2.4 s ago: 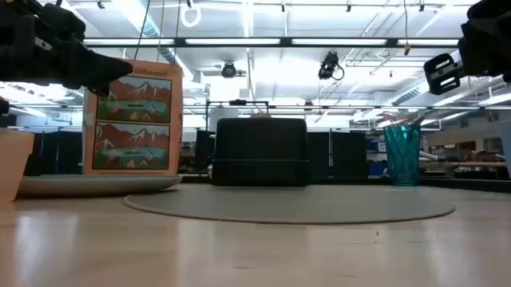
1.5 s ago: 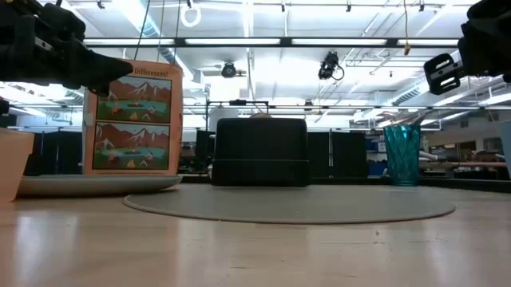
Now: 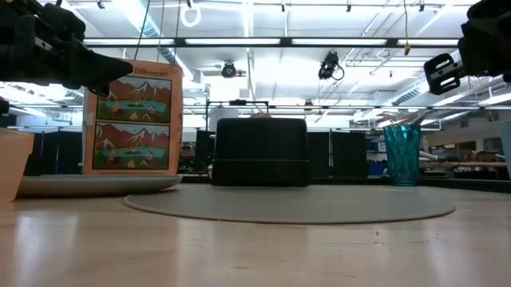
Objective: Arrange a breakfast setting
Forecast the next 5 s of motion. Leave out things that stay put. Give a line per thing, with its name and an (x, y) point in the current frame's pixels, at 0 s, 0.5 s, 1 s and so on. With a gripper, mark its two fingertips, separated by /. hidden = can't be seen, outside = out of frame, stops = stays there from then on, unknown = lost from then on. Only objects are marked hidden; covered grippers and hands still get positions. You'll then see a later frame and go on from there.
pale pink bowl: hidden hidden hidden hidden hidden hidden hidden hidden (423, 53) (321, 118) (290, 155)
robot's right gripper: (466, 27)/(463, 30) (459, 16)/(456, 19) outside outside outside outside outside outside outside (309, 107)/(309, 107) (336, 161)/(335, 160)

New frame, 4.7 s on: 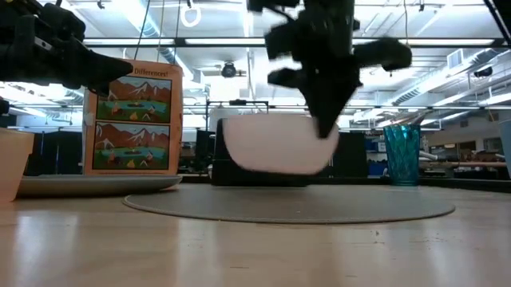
pale pink bowl: (280, 143) (296, 163) (299, 167) stops
gray plate: (93, 185) (93, 185) (93, 185) (93, 185) (93, 185) (93, 185) (93, 185) (93, 185) (93, 185) (94, 175) (101, 124)
robot's left gripper: (133, 69)/(131, 67) (133, 69)/(131, 67) (133, 69)/(131, 67) (130, 26)/(128, 22) outside (177, 18)/(177, 18) (158, 134)/(162, 132) (113, 173)/(121, 176) (119, 181)/(124, 185) (113, 190)/(114, 191) (119, 114)/(119, 114)
robot's right gripper: (326, 139)/(325, 139) (339, 159)/(335, 159) (338, 75)/(322, 78) (225, 20)/(221, 27) outside (375, 8)/(364, 18) outside outside (394, 17)/(382, 22) (384, 23)/(374, 27) (387, 11)/(379, 16)

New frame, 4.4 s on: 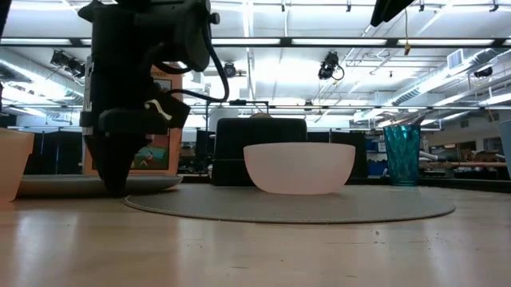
gray plate: (93, 185) (100, 134) (107, 83) (139, 66) (205, 91) (206, 130) (176, 199) (169, 214) stops
robot's left gripper: (113, 192)/(116, 195) (117, 138)/(117, 138) (125, 6)/(125, 5) outside (75, 12)/(66, 9) (53, 109)/(30, 108) (23, 108)/outside outside outside (196, 7)/(202, 2) (204, 7)/(210, 2)
robot's right gripper: (385, 22)/(375, 27) (386, 15)/(377, 20) outside/(391, 6) outside outside outside/(420, 8) (435, 33)/(406, 45) (380, 142)/(357, 136) (329, 165)/(314, 152) (325, 163)/(310, 151) (356, 137)/(337, 129)

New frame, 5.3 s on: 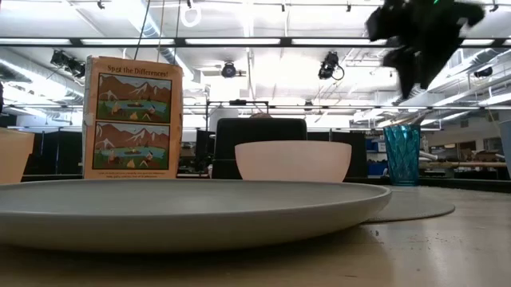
light blue cup: (508, 147) (508, 147) (508, 147) (482, 136) (415, 137) (345, 153) (328, 161) stops
robot's right gripper: (424, 90)/(408, 99) (495, 82)/(498, 88) outside outside (405, 111)/(405, 111) (335, 147)/(335, 147) (324, 151)/(325, 151) (322, 109)/(323, 110) (279, 45)/(288, 55) (237, 56)/(250, 68) (220, 60)/(233, 72)

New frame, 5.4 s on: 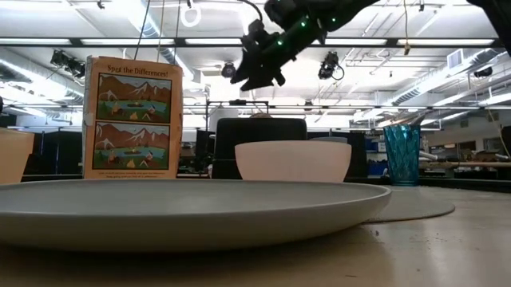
bagel half: (260, 131) (260, 131) (259, 131) (260, 113) (263, 94) hidden hidden hidden (201, 182) (195, 194) (195, 194)
robot's left gripper: outside outside outside outside (162, 9)/(166, 3) outside outside outside outside outside outside
robot's right gripper: (231, 81)/(241, 88) (258, 105)/(262, 109) (253, 117)/(254, 122) (253, 116)/(254, 117) (256, 50)/(256, 51) outside outside (209, 130)/(217, 137) (234, 147)/(263, 161) (250, 68)/(273, 85) (247, 22)/(267, 43)

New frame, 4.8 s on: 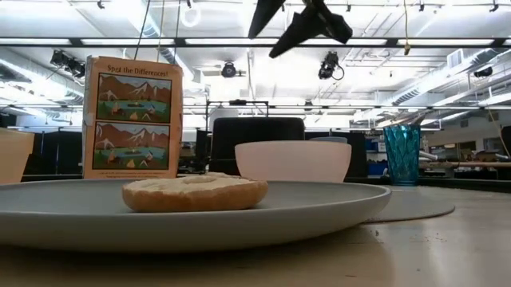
red-yellow apple: hidden hidden hidden hidden hidden hidden hidden hidden (113, 88) (166, 120) (189, 137)
robot's left gripper: outside outside outside outside outside outside outside outside (58, 53)/(56, 51) (157, 104)/(157, 104) (161, 129)/(162, 129)
robot's right gripper: (252, 39)/(272, 56) outside/(263, 16) outside/(265, 9) outside/(261, 21) outside/(260, 22) outside/(260, 21) outside/(261, 19) outside/(257, 17) outside outside outside

